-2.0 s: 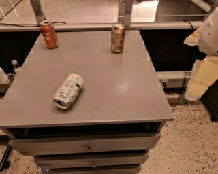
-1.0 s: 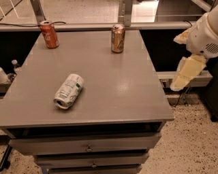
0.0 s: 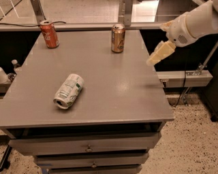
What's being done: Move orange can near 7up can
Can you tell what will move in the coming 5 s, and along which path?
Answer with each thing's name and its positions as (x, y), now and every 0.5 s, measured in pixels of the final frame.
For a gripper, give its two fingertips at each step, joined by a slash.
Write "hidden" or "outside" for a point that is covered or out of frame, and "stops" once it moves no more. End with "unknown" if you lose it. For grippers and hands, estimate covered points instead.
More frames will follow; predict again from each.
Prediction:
robot gripper: (149, 63)/(161, 27) (142, 61)/(157, 29) (140, 60)/(155, 30) (134, 57)/(151, 29) (126, 54)/(143, 30) (117, 53)/(135, 32) (111, 51)/(129, 32) (110, 43)/(120, 33) (111, 39)/(116, 33) (110, 41)/(116, 34) (110, 44)/(116, 35)

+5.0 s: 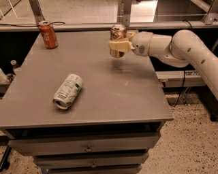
orange can: (118, 41) (118, 47) (117, 54) (109, 62) (100, 72) (94, 79) (91, 82) stops
robot gripper: (110, 44)/(116, 35) (109, 50)/(115, 41) (108, 57)/(114, 47) (100, 66)/(107, 55) (91, 76)/(97, 64) (84, 84)/(91, 70) (81, 87)/(88, 72) (81, 88)/(87, 73) (80, 93)/(90, 71) (81, 100)/(95, 67) (84, 102)/(99, 64)

